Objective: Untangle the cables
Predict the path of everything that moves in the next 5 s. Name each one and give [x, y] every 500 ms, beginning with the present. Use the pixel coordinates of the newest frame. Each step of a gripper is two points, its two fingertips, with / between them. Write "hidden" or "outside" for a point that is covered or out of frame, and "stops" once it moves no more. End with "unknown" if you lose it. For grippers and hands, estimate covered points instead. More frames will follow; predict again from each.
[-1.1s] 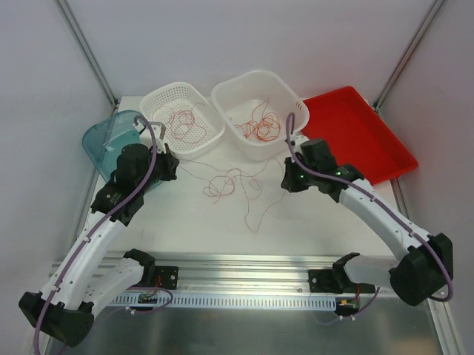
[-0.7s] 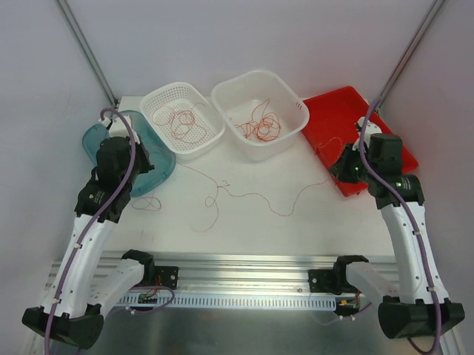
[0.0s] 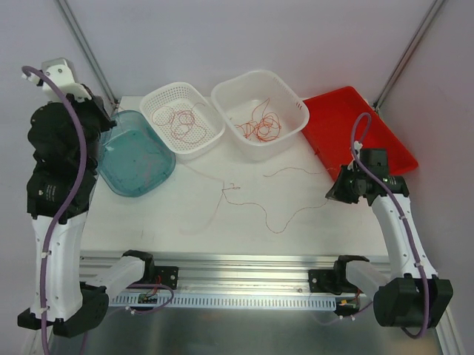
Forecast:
thin red cable: [185, 183] [142, 117] [163, 106] [167, 94] [172, 107] [182, 124] [185, 127] stops
thin red cable: [280, 199] [279, 212] [269, 217] [265, 220] [265, 220] [265, 220] [265, 220] [265, 220] [265, 216] [257, 215] [249, 214]
robot's left gripper: [99, 97]/[100, 97] [72, 47]/[73, 47] [125, 43]/[126, 43] [149, 23]/[150, 24] [176, 67]/[177, 67] [176, 107]/[184, 106] [156, 97]/[180, 93] [161, 165]/[184, 165] [167, 178]/[189, 179] stops
robot's right gripper: [327, 196]/[327, 196] [317, 207]/[317, 207] [300, 206]/[316, 208] [293, 204]/[311, 205] [292, 204]/[309, 204] [287, 209]/[304, 208] [273, 208]/[294, 202] [261, 207]/[280, 194] [260, 208]/[276, 193] [260, 208]/[275, 195] [270, 202]/[270, 202]

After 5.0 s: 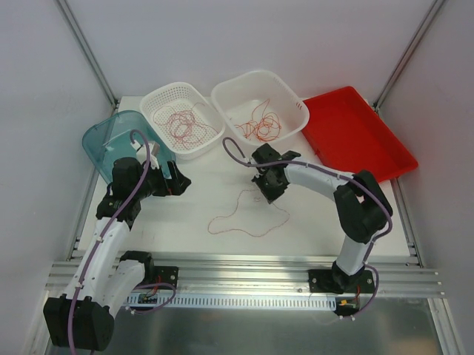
thin red cable: [249, 214] [283, 184] [341, 191] [349, 137] [353, 129] [354, 142] [349, 147] [341, 152] [343, 154] stops
robot's left gripper: [168, 179]/[190, 180] [168, 180]/[190, 180] [172, 181]/[193, 182] [172, 182]/[194, 184] [173, 183]/[194, 185] [173, 186]/[195, 187] [173, 186]/[195, 187] [173, 186]/[195, 187] [173, 186]/[195, 187] [172, 184]/[194, 186] [151, 183]/[177, 185]
robot's right gripper: [270, 201]/[270, 201] [305, 156]/[305, 156] [379, 131]/[379, 131] [416, 107]/[416, 107] [436, 77]/[436, 77] [423, 100]/[423, 100] [382, 130]/[382, 130] [352, 161]/[357, 162] [355, 151]/[371, 154] [366, 124]/[392, 135] [381, 144]/[414, 158]

